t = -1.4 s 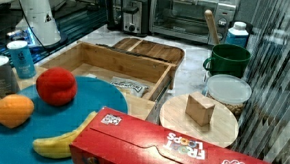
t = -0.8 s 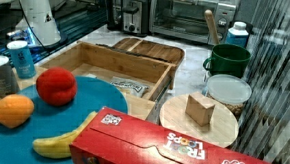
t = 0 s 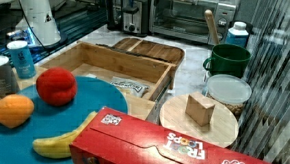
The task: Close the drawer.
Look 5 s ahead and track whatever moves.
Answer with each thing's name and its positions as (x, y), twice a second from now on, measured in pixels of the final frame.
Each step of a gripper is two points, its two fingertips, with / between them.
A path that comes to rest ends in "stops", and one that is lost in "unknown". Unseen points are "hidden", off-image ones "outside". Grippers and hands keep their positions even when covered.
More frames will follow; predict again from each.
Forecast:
wooden drawer with black handle: (110, 76) (110, 76) (110, 76) (109, 77) (107, 79) (106, 80) (102, 83) (92, 93) (78, 106) hidden hidden
black robot gripper: outside outside (157, 14)/(159, 12) (152, 22)/(154, 21) (145, 36)/(147, 35) (137, 50)/(139, 49) (132, 61)/(133, 59) (124, 70)/(126, 68) (114, 82)/(116, 79) (109, 84)/(112, 82) (106, 86)/(109, 84)

